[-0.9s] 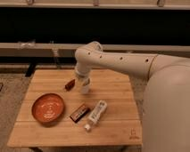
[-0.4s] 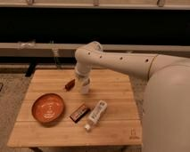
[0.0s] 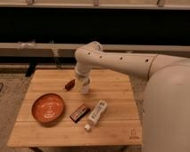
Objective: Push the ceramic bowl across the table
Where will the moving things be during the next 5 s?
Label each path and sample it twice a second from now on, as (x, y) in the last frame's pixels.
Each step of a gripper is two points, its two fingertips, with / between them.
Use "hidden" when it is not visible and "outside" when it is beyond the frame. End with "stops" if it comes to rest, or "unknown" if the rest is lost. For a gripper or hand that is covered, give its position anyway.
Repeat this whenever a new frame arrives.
robot's right gripper: (76, 91)/(77, 75) (76, 91)/(77, 75) (76, 91)/(77, 75) (76, 91)/(77, 75) (67, 99)/(64, 81) (49, 117)/(43, 100) (43, 120)/(36, 105) (46, 114)/(41, 100) (47, 114)/(41, 101) (47, 112)/(41, 99) (45, 110)/(40, 97)

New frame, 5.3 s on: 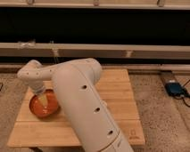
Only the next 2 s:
orange ceramic bowl: (45, 103) (44, 98) (45, 93) (46, 89) (46, 89)
robot's right gripper: (45, 107)/(40, 94) (46, 100)/(42, 88) (47, 97)/(43, 85) (50, 91)/(46, 79) (53, 88)/(48, 76)

